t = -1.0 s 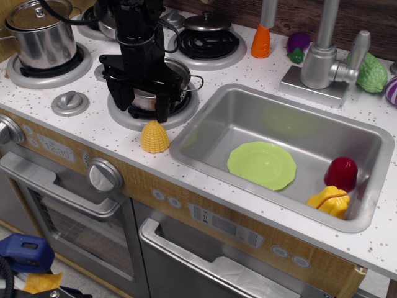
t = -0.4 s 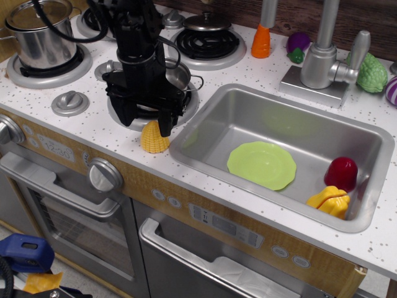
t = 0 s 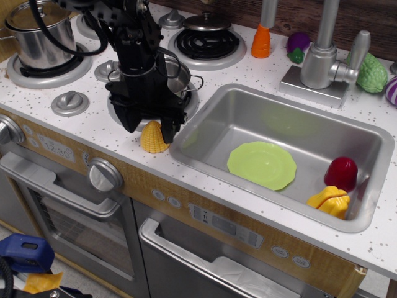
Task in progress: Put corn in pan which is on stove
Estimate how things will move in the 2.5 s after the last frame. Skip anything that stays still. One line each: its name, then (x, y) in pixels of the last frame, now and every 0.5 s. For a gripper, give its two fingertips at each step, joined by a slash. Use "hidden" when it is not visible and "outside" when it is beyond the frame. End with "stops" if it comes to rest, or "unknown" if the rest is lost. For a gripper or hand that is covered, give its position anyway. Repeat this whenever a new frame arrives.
yellow toy corn: (154, 138) (154, 138) (153, 128) (152, 112) (148, 99) (143, 86)
black robot gripper: (131, 132)/(168, 143) (134, 135)/(165, 143) (139, 128)/(165, 137) (138, 105)/(163, 118) (131, 84)/(155, 99) (125, 63)/(147, 80)

